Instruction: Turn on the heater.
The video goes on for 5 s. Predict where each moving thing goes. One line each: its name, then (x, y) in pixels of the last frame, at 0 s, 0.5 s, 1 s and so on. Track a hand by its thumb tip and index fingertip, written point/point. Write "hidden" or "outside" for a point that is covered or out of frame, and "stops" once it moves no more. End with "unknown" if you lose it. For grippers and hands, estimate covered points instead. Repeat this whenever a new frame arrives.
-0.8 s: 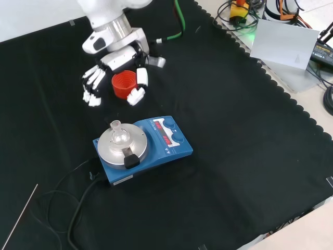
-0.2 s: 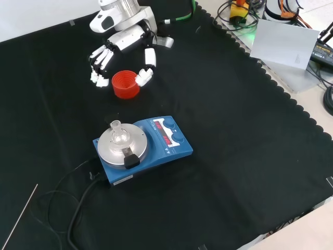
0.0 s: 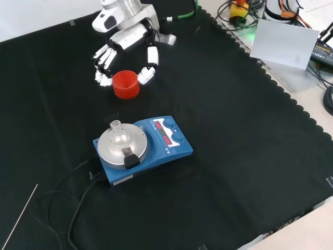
white five-fingered robot hand: (141, 82)/(107, 84) (156, 70)/(121, 74) (170, 69)/(138, 79) (182, 69)/(155, 84) (185, 72)/(164, 93) (190, 75)/(167, 101) (194, 80)/(172, 108) (196, 88)/(175, 116) (197, 93)/(177, 122) (197, 95)/(178, 124) (196, 99)/(177, 127)

